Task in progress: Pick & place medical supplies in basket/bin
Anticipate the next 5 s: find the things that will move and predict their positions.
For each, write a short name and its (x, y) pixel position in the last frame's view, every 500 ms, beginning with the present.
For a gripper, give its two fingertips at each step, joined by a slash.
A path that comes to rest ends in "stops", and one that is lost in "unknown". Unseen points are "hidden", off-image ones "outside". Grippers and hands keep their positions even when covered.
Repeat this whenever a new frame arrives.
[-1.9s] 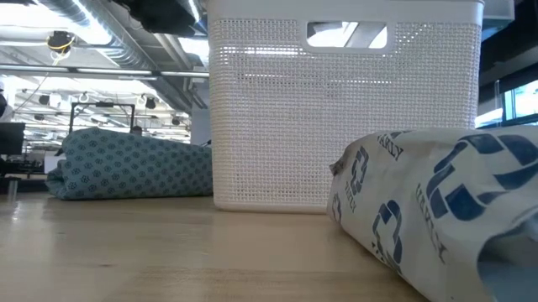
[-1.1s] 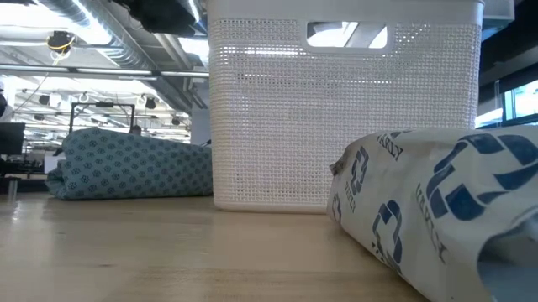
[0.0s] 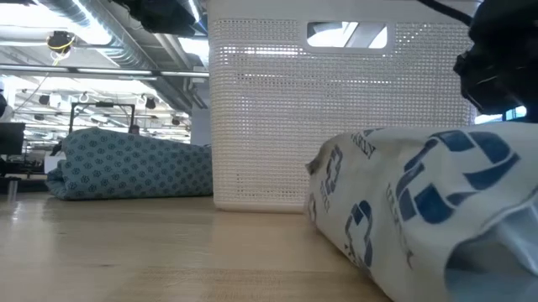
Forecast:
robot's right gripper: outside outside outside outside (313, 52)/(313, 55) (302, 113)/(301, 114) (290, 137)/(290, 136) (287, 138)/(290, 138) (289, 131)/(294, 131) (321, 59)/(331, 69) outside

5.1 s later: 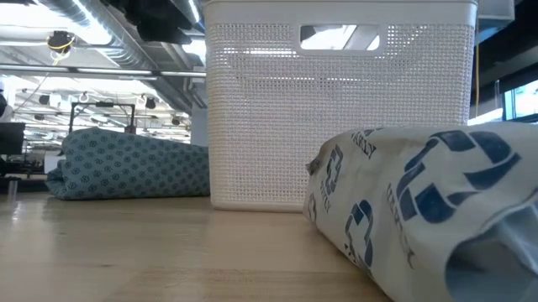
robot's left gripper: (193, 45)/(193, 31) (177, 70)/(175, 56) (156, 41)/(135, 10) (14, 59)/outside outside outside outside outside outside outside outside
robot's right gripper: outside outside/(396, 1) outside outside outside outside outside outside/(406, 7) stops

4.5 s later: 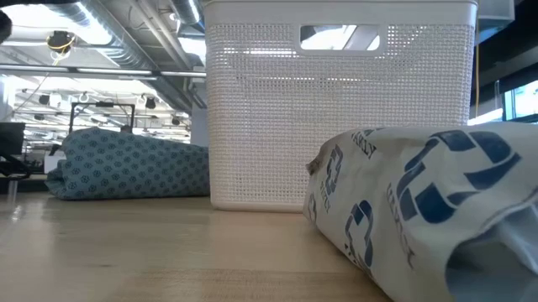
white pill bottle: hidden hidden hidden (18, 181) (60, 182) (101, 181) (72, 181) (31, 181) (18, 180) (27, 181) (45, 181)
robot's left gripper: outside outside outside outside (311, 50)/(314, 38) (310, 121)/(310, 116) (303, 141)/(301, 138) (284, 161)/(281, 159) (281, 167)/(277, 165) (283, 130)/(280, 123) (314, 38)/(314, 24)
robot's right gripper: outside/(405, 8) outside/(406, 9) outside/(406, 9) outside/(406, 9) outside/(409, 16) outside/(409, 19) (426, 14)/(405, 31) (430, 20)/(409, 37) (430, 20)/(409, 37) outside/(410, 19) outside/(477, 21)

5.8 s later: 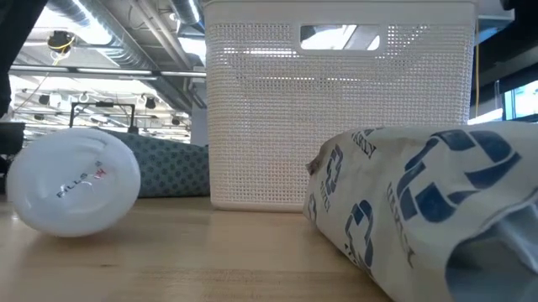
white pill bottle: (73, 182) (36, 181) (20, 180) (23, 180) (29, 180) (55, 182) (70, 182) (45, 182) (32, 181) (22, 180) (29, 180)
robot's left gripper: outside outside outside (168, 1)/outside (169, 5)/outside stops
robot's right gripper: outside outside outside outside outside outside outside outside outside outside (330, 36)/(331, 44)

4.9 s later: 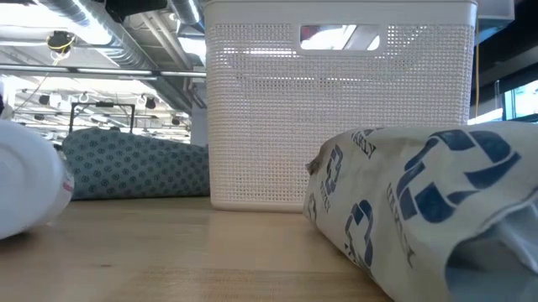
white pill bottle: (25, 180) (39, 182) (60, 182) (49, 182) (39, 181) (32, 181) (31, 181) (30, 180) (37, 182) (35, 181) (30, 181)
robot's right gripper: outside/(335, 7) (335, 115)/(332, 118) (335, 144)/(332, 145) (327, 143)/(324, 144) (328, 143)/(325, 144) (328, 143)/(325, 144) (328, 143)/(326, 144) (328, 143)/(326, 144) (324, 143)/(324, 144) (323, 143)/(323, 146) (343, 106)/(345, 112)

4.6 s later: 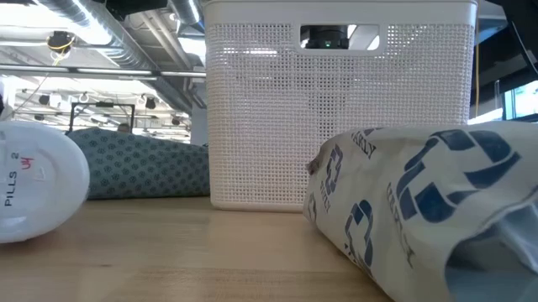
robot's right gripper: (326, 143)/(326, 146) (337, 86)/(341, 92) outside outside outside outside outside outside outside outside outside

